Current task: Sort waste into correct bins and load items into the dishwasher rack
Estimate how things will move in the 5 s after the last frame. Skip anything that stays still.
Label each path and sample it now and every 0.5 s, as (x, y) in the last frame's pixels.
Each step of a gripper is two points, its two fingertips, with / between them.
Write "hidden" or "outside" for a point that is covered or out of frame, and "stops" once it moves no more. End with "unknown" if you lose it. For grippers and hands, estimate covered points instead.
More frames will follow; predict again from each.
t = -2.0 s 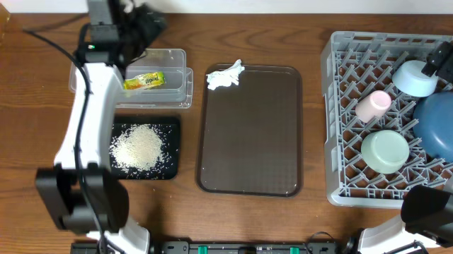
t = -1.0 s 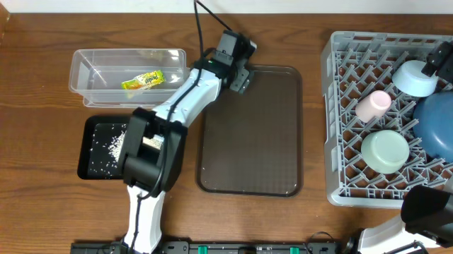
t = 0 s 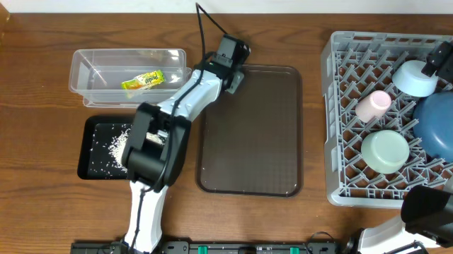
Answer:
robot's left gripper: (226, 68)/(226, 68) (155, 41)/(158, 40) (130, 65)/(136, 51) (120, 81)/(137, 61) (98, 164)/(129, 138) (92, 180)/(126, 152) (101, 196)/(136, 173) (118, 161)/(154, 158) (128, 145)/(161, 144) (120, 140)/(154, 138) (119, 147)/(152, 142)

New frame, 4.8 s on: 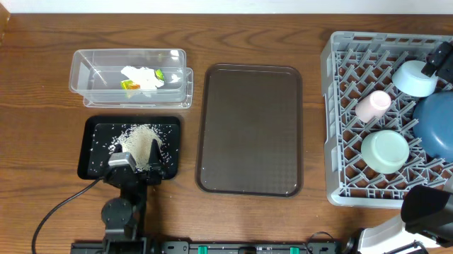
robot's right gripper: (431, 72)/outside (431, 72)/outside (431, 72)/outside (431, 72)/outside (434, 68)/outside (432, 87)/outside (388, 113)/(441, 123) (340, 134)/(381, 133) (333, 139)/(371, 136) (336, 140)/(374, 141) (333, 145)/(374, 143)

